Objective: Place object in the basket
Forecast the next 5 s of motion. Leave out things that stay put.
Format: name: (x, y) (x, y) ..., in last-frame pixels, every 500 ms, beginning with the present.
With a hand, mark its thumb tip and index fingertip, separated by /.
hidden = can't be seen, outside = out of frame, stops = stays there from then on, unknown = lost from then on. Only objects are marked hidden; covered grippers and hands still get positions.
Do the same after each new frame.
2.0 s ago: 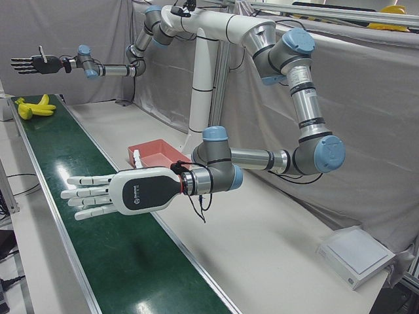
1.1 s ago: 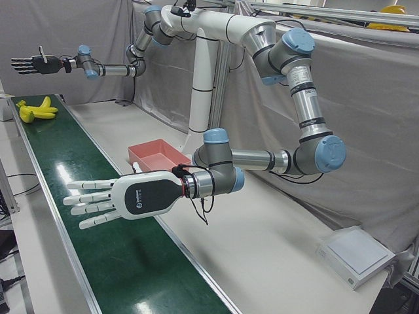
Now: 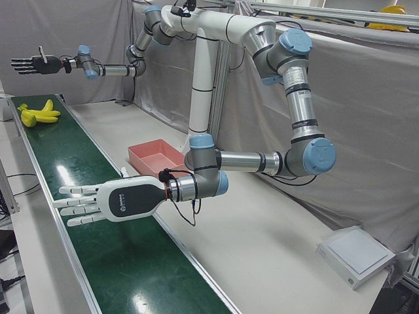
bunch of yellow bananas: (38, 114) (39, 116) (40, 118) (41, 120) (42, 122) (43, 124) (44, 126) (45, 127) (46, 129) (47, 132) (49, 134)
right robot hand: (123, 168)/(59, 190) (124, 169)/(60, 192) (121, 172)/(60, 193) (119, 175)/(60, 194) (116, 178)/(60, 194) (113, 181)/(61, 195) (115, 180)/(61, 197) (118, 178)/(62, 198) (118, 178)/(72, 195) (117, 177)/(81, 193) (117, 177)/(83, 192)

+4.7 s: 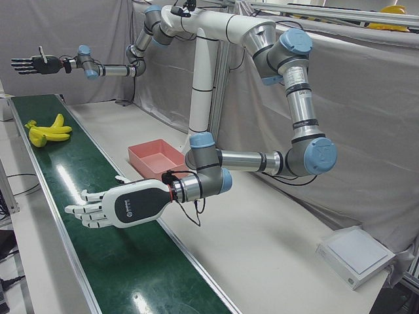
bunch of yellow bananas: (48, 132) (49, 134) (50, 136) (52, 139) (53, 141) (54, 144) (55, 146) (56, 148) (58, 151) (60, 154) (61, 156)

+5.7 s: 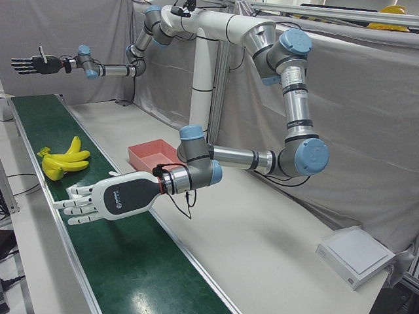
bunch of yellow bananas: (64, 160) (66, 164) (67, 167) (69, 171) (71, 174) (72, 176) (73, 179) (72, 181) (72, 180) (71, 180) (80, 176)
right robot hand: (110, 173)/(71, 188) (106, 165)/(62, 183) (93, 154)/(56, 170) (81, 147)/(53, 159) (83, 158)/(56, 168) (78, 166)/(47, 178) (70, 173)/(36, 186) (69, 175)/(31, 190) (69, 175)/(43, 185) (69, 174)/(55, 181) (79, 166)/(70, 170)

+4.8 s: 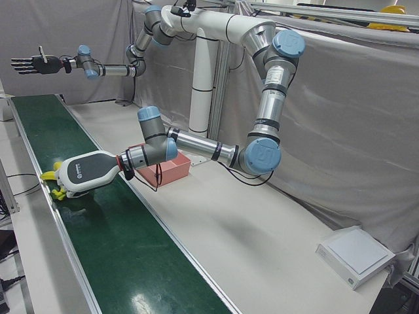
bunch of yellow bananas: (71, 179) (92, 172) (112, 165) (135, 157) (159, 148) (173, 146) (176, 151) (178, 156) (179, 159) stops
right robot hand: (69, 174)/(62, 179) (90, 157)/(80, 158) (112, 140)/(97, 138) (133, 127)/(113, 121) (154, 118)/(127, 107) (167, 112)/(137, 102) (169, 110)/(142, 107) (170, 108)/(147, 112) (173, 104)/(148, 114) (177, 98)/(145, 111) (181, 93)/(142, 109)

